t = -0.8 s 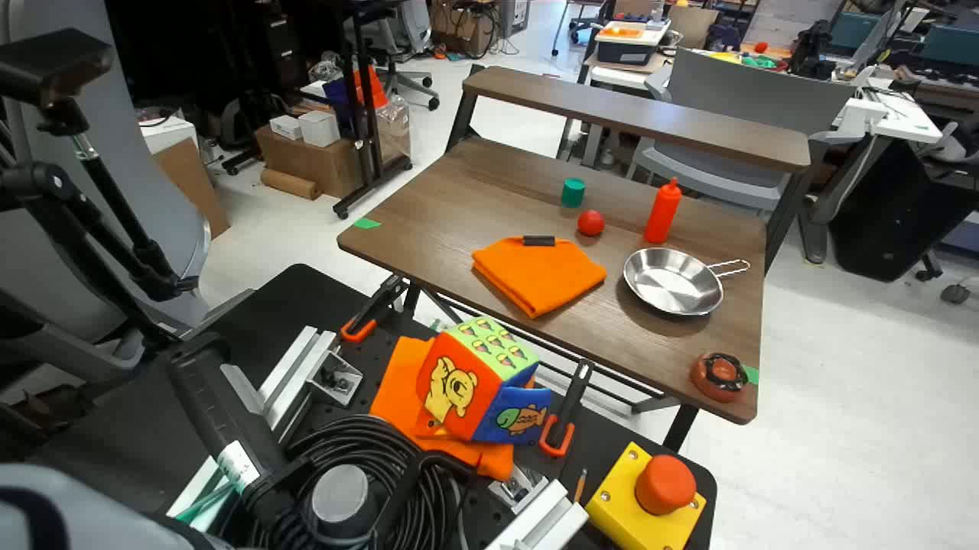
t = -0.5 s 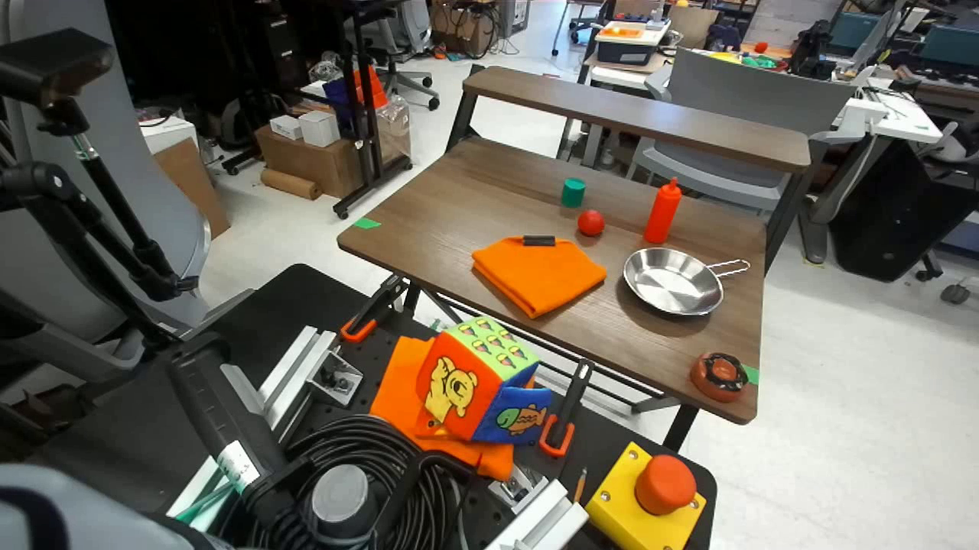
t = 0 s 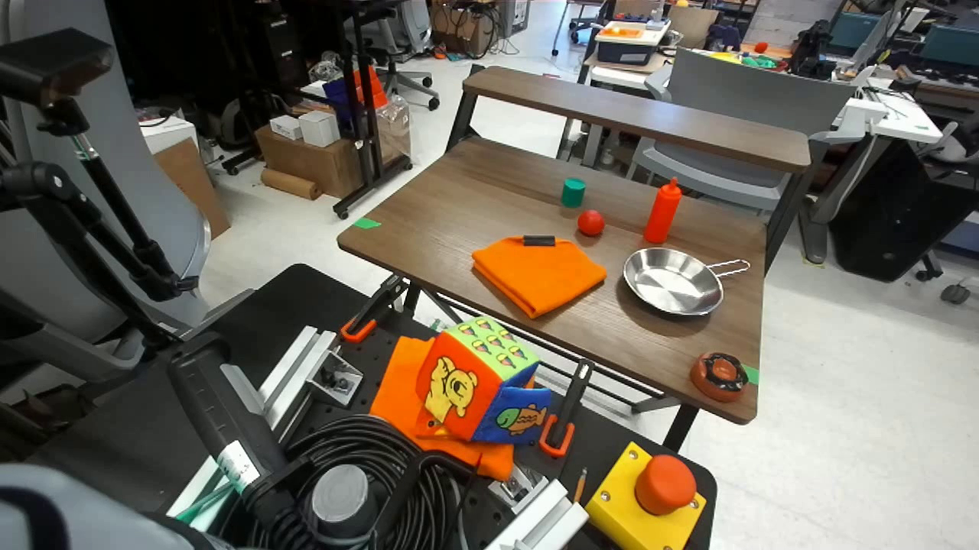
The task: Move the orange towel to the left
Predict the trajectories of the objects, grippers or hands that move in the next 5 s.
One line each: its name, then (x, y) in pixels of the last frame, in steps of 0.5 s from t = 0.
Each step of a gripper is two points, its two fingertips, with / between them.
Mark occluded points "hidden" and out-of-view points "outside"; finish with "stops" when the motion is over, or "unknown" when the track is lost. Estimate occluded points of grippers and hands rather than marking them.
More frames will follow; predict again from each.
folded orange towel: (538, 273) (538, 273) (538, 273) (538, 273) (538, 273) (538, 273) (538, 273) (486, 244) (460, 231) (442, 224) (431, 220)
gripper: outside outside (701, 21)/(582, 15) (622, 118)/(536, 105) (580, 201)/(513, 182) (566, 252)/(512, 229) (559, 278)/(511, 257) (514, 263)/(470, 244) (452, 227)/(410, 208) (455, 211)/(407, 195) (465, 153)/(409, 138)

